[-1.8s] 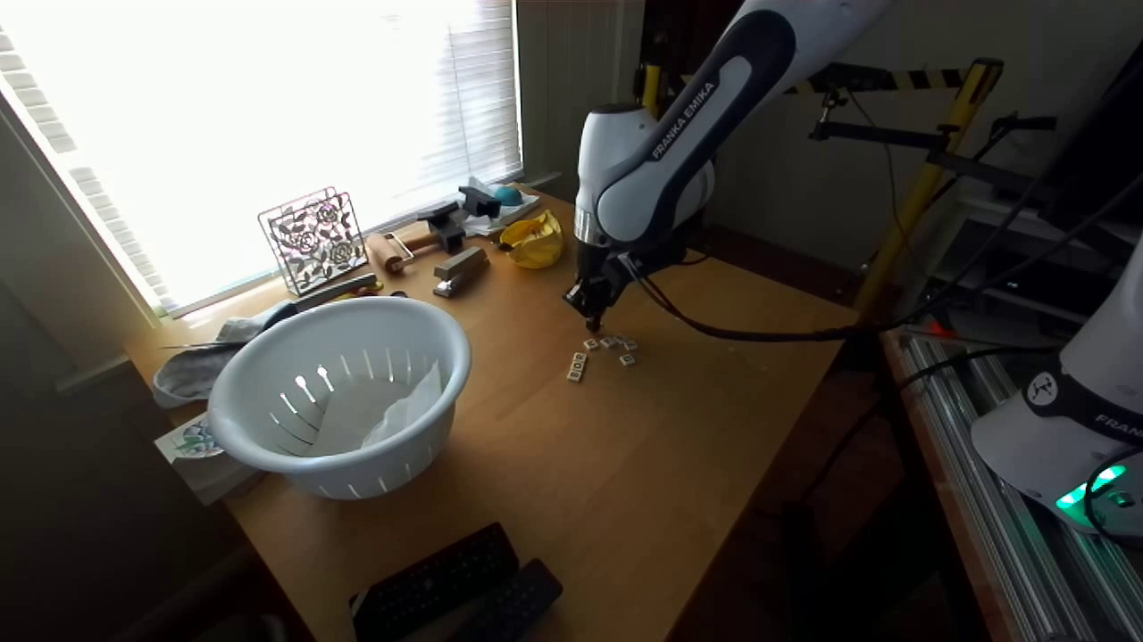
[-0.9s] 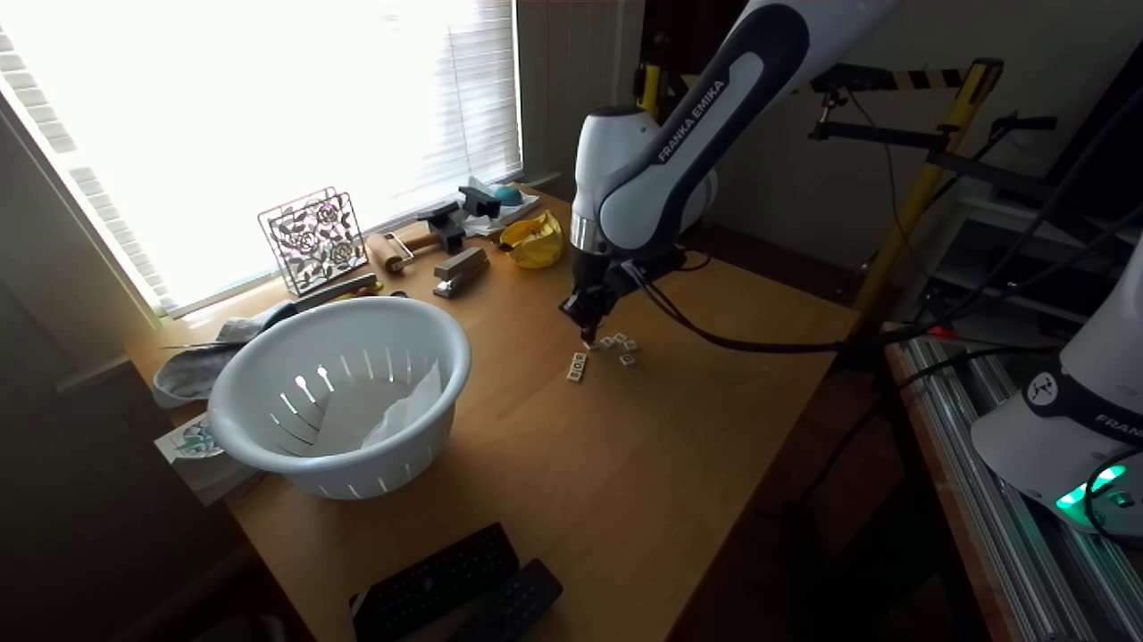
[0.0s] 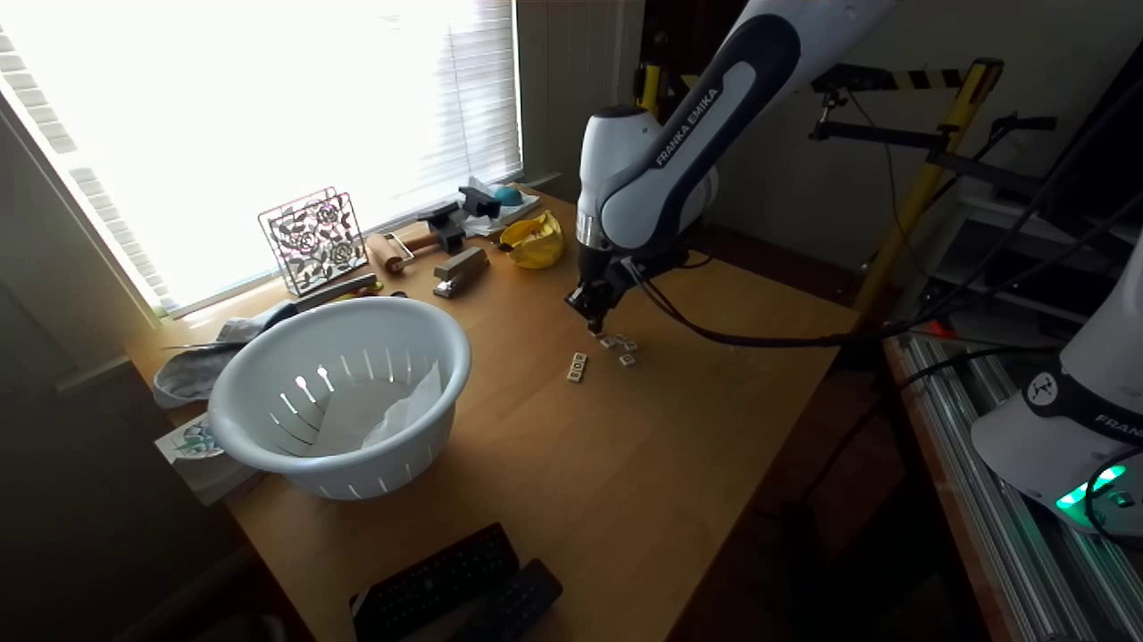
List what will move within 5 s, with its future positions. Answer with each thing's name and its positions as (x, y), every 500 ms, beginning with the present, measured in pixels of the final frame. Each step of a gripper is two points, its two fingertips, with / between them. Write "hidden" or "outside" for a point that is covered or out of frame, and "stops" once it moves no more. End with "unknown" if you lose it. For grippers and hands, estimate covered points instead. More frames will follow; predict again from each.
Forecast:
cream letter tile: (597, 332) (595, 320) (594, 318) (593, 317) (593, 317) (593, 317) (593, 317) (587, 309) stops
cream letter tile: (607, 342) (607, 342) (607, 342) (607, 342) (607, 342) (607, 342) (600, 330) (597, 318) stops

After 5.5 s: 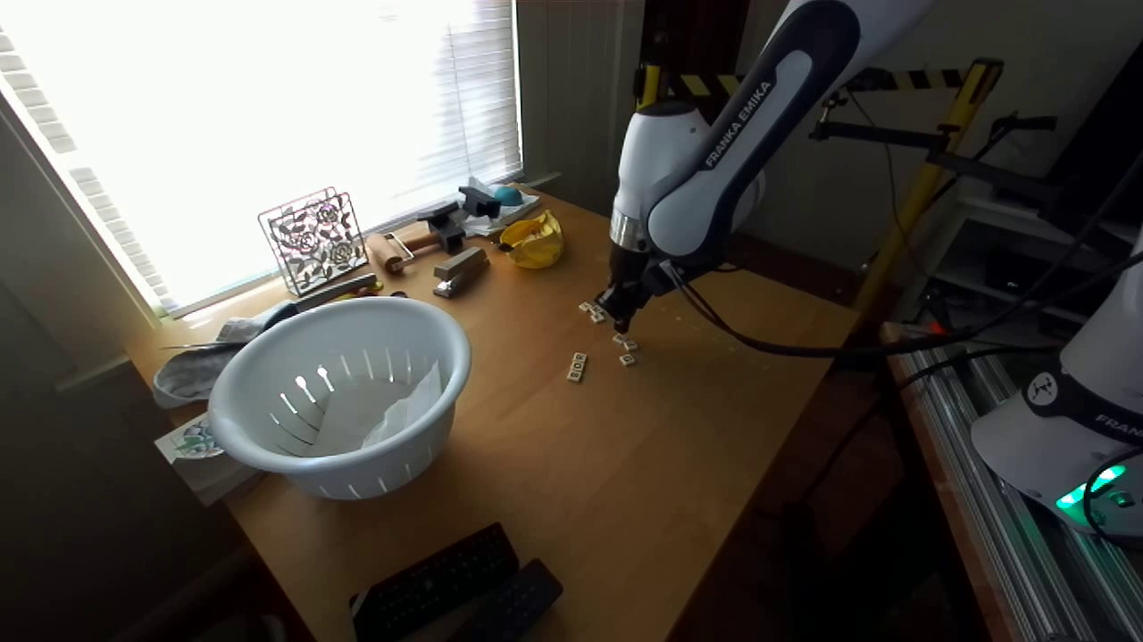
cream letter tile: (620, 339) (620, 339) (620, 339) (620, 339) (612, 339) (603, 341) (596, 344) (591, 345) stops
gripper: (621, 330)/(620, 330) (620, 331)/(619, 331) (620, 332)/(619, 332) (618, 335)/(618, 335) (611, 335)/(610, 336) (599, 336)/(599, 337) (593, 340)/(593, 340) (588, 342)/(588, 342) stops

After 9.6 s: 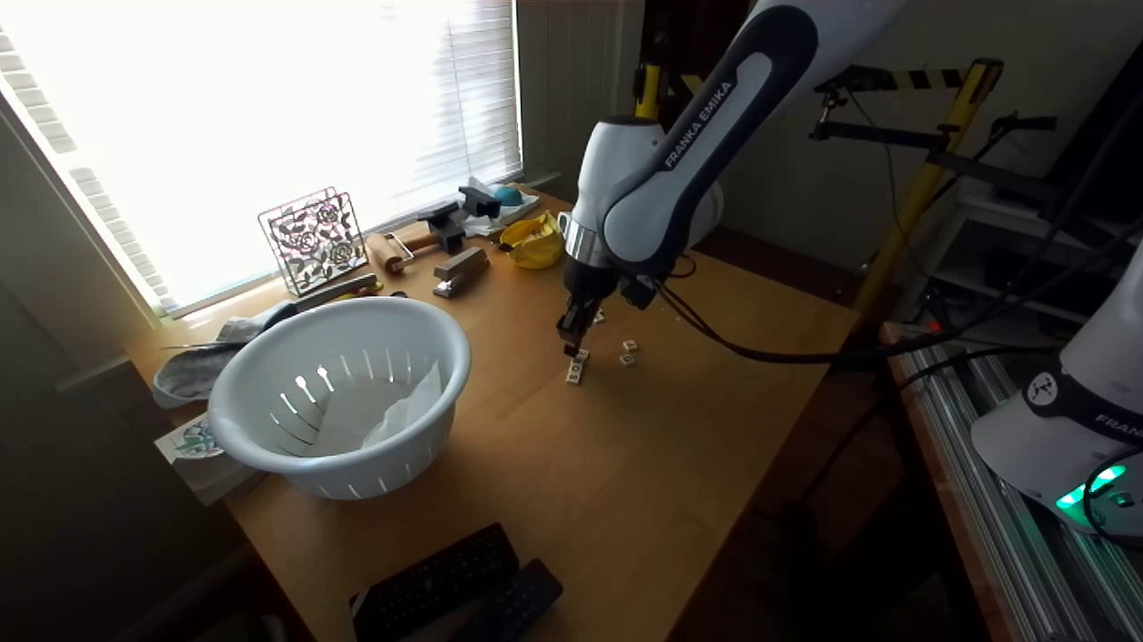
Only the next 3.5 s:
gripper: (571, 353)/(571, 354) (568, 349)/(568, 349) (577, 337)/(568, 350) (577, 346)/(554, 379) (591, 305)/(567, 336) (613, 285)/(594, 317) (624, 272)/(610, 304) (619, 278)/(609, 311)

